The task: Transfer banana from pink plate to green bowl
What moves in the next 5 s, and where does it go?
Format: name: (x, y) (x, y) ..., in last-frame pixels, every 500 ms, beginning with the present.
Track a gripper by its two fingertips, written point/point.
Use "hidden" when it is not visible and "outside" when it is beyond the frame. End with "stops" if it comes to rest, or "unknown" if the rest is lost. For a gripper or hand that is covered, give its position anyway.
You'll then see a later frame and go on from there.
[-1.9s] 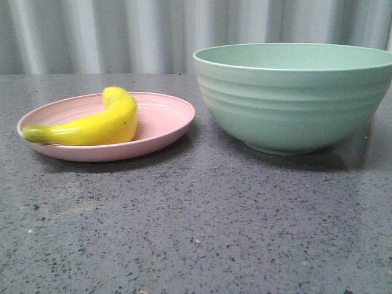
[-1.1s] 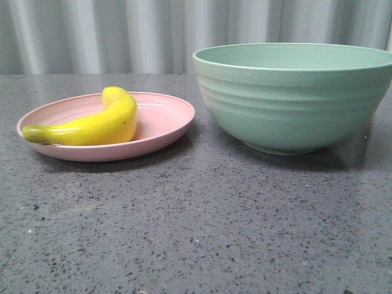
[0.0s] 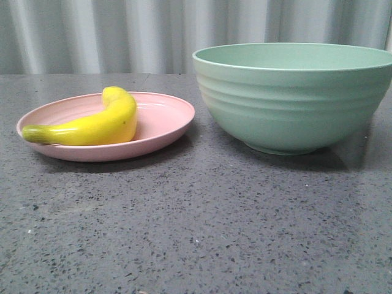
yellow banana: (98, 124) (98, 124) (98, 124) (98, 124) (98, 124) (98, 124) (98, 124) (98, 124) (98, 124) (99, 122) (100, 87)
left black gripper: outside outside outside outside outside outside outside outside (127, 125)/(84, 111) (133, 138)/(99, 123) (135, 105)/(101, 88)

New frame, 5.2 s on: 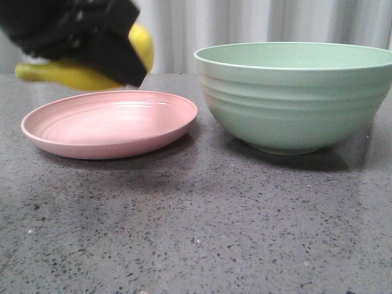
yellow banana: (100, 64) (167, 47) (234, 31) (236, 29) (239, 27) (241, 23) hidden (315, 20) (310, 62) (290, 78) (290, 78)
left black gripper: (138, 83)/(101, 65) (223, 68)/(171, 46) (308, 53)/(242, 28) (311, 51)/(244, 26) (328, 32)/(236, 6) outside outside outside outside outside outside

